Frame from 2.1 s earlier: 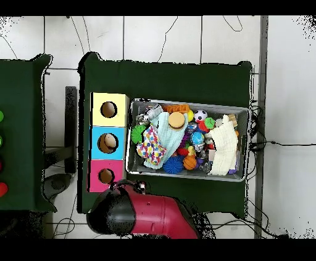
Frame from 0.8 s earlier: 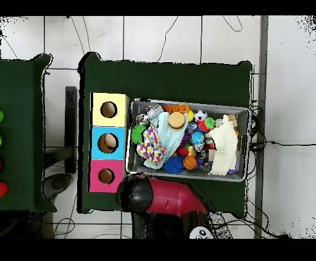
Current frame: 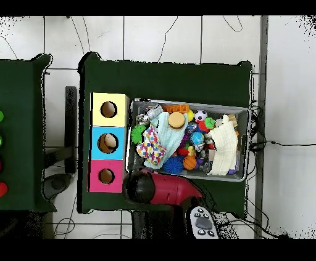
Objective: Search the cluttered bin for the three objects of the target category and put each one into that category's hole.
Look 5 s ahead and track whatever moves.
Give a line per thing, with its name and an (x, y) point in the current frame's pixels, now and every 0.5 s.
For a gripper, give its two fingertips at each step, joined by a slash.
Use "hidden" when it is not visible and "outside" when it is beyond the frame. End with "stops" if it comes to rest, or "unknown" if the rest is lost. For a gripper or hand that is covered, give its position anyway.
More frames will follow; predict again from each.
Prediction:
multicolored polka-dot cloth: (152, 146) (152, 146) (152, 146) (152, 146) (152, 146) (151, 144) (151, 141) (151, 139) (152, 137) stops
gripper: (140, 173)/(150, 172) (138, 172)/(148, 171) (139, 172)/(148, 171) (140, 171)/(150, 171) (145, 168)/(155, 167) (149, 159)/(159, 159) (150, 155)/(160, 155) (151, 151)/(161, 152) (151, 148)/(161, 149) (150, 147)/(160, 147) (148, 144)/(157, 144)

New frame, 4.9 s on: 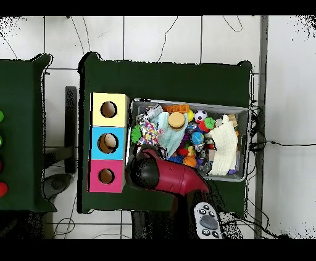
multicolored polka-dot cloth: (150, 135) (151, 134) (151, 134) (150, 131) (135, 136) (113, 133) (102, 125) (107, 115) (112, 108) (120, 107) (123, 109)
gripper: (147, 145)/(158, 146) (152, 143)/(152, 143) (153, 143)/(153, 143) (151, 143)/(151, 143) (135, 153)/(135, 153) (112, 148)/(112, 148) (99, 141)/(99, 141) (105, 132)/(105, 132) (111, 123)/(111, 123) (118, 122)/(118, 122) (122, 124)/(122, 124)

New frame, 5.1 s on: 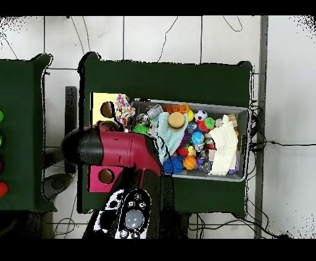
multicolored polka-dot cloth: (124, 109) (120, 109) (114, 108) (108, 104) (106, 101) stops
gripper: (122, 125)/(122, 125) (119, 126)/(119, 126) (111, 124)/(111, 124) (108, 120)/(108, 120) (112, 112)/(112, 112) stops

